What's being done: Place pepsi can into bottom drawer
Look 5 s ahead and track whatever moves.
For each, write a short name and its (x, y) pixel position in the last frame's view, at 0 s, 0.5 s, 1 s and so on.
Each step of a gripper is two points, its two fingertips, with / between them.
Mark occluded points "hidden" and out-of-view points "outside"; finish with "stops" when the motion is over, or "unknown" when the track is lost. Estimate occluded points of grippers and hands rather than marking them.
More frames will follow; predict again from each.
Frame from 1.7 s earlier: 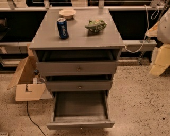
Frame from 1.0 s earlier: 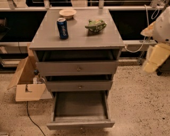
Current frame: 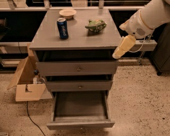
robot gripper with yellow fingers: (114, 57)/(116, 52) (104, 50)/(107, 44) (94, 42)/(98, 36) (85, 34)/(90, 29) (78, 30)/(83, 24) (70, 29)/(76, 22) (62, 30)/(68, 22) (55, 29)/(61, 21) (50, 30)/(56, 21) (51, 29)/(57, 20) (54, 27)/(56, 20)

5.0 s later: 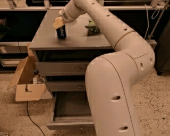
blue pepsi can: (61, 28) (63, 26) (68, 25) (69, 32) (67, 42) (63, 54) (60, 67) (59, 77) (64, 85) (69, 93) (69, 95)
robot gripper with yellow fingers: (54, 27)/(56, 20) (56, 25)/(58, 17) (61, 24)/(62, 15) (62, 32)/(63, 23) (60, 43)/(61, 33) (56, 55)/(57, 45) (53, 69)/(55, 59) (53, 79)/(55, 69) (58, 88)/(60, 78) (63, 96)/(65, 87) (64, 98)/(66, 89)

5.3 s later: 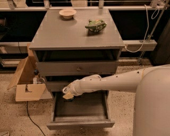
blue pepsi can: (69, 94) (70, 96) (71, 100) (72, 102) (72, 103) (72, 106) (74, 107) stops
robot gripper with yellow fingers: (63, 97)/(66, 88) (65, 99)/(68, 90) (67, 103)/(70, 93) (67, 106)/(70, 96) (68, 106)/(70, 97) (69, 109)/(71, 100) (70, 110)/(72, 101) (71, 110)/(73, 101) (71, 110)/(73, 102) (71, 111)/(74, 101) (72, 113)/(76, 98)

